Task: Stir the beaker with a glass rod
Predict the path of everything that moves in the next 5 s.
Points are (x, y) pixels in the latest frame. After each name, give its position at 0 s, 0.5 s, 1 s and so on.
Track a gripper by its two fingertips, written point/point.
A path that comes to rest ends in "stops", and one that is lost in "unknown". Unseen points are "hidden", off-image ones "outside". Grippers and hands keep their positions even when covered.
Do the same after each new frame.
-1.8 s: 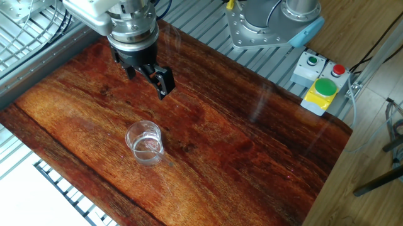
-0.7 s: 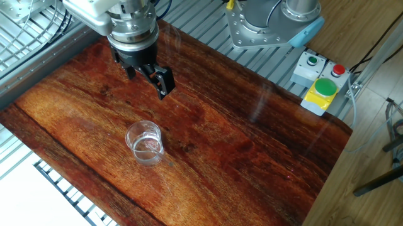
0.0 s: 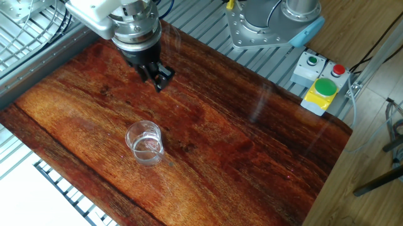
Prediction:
gripper: (153, 83)/(152, 83) (156, 79)/(156, 78) (153, 83)/(152, 82) (146, 87)/(145, 87) (144, 106)/(144, 106) (141, 112)/(140, 112) (143, 117)/(143, 117) (153, 129)/(152, 129) (144, 128)/(143, 128) (137, 125)/(137, 125) (137, 118)/(135, 118)

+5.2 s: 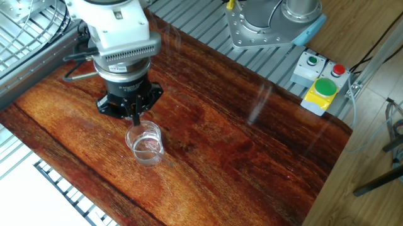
gripper: (140, 117)/(132, 120) (150, 127)/(133, 134) (160, 140)/(143, 147) (167, 147)/(150, 155) (170, 151)/(154, 159) (170, 154)/(155, 161) (169, 155)/(155, 161) (168, 155)/(156, 160) (167, 155)/(155, 159) (162, 151)/(156, 154) (161, 149)/(154, 151)

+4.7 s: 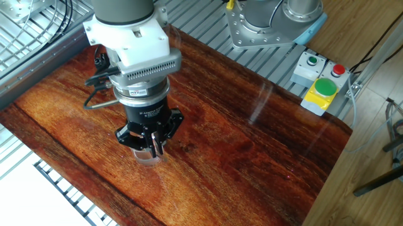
clear glass rod: (156, 153) (156, 154) (156, 154) (155, 155) (156, 155) (157, 156) (158, 156) (155, 155) (154, 153) (154, 151) (154, 145)
gripper: (161, 149)/(155, 152) (160, 149)/(153, 151) (161, 151)/(153, 154) (163, 152)/(153, 155) (165, 153)/(155, 157) (166, 155)/(157, 159) (161, 158)/(160, 159) (158, 156)/(157, 156) (156, 152)/(156, 152) (157, 151)/(157, 151) (156, 141)/(156, 141)

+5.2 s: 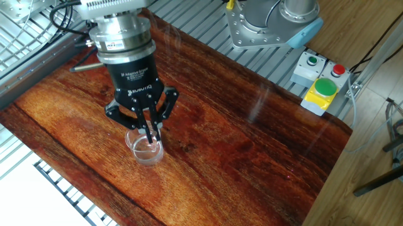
gripper: (156, 136)/(156, 136) (152, 136)/(151, 136) (154, 144)/(154, 144) (157, 137)/(157, 137) (151, 141)/(151, 141) (155, 148)/(155, 148) (156, 136)/(156, 136) (152, 144)/(152, 144) (158, 148)/(158, 148) (158, 137)/(158, 137) (153, 145)/(152, 145)

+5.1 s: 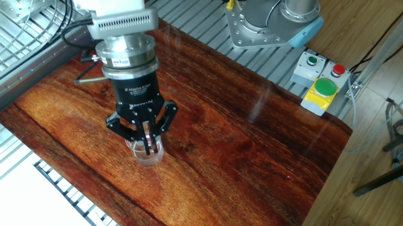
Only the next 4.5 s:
clear glass rod: (152, 149) (156, 148) (152, 145) (152, 146) (153, 149) (154, 151) (156, 153) stops
gripper: (153, 148)/(153, 148) (157, 146)/(157, 146) (153, 139)/(153, 139) (152, 143)/(151, 143) (157, 146)/(150, 148) (160, 148)/(152, 150) (163, 152)/(153, 154) (167, 154)/(154, 157) (171, 148)/(155, 152) (164, 122)/(158, 124)

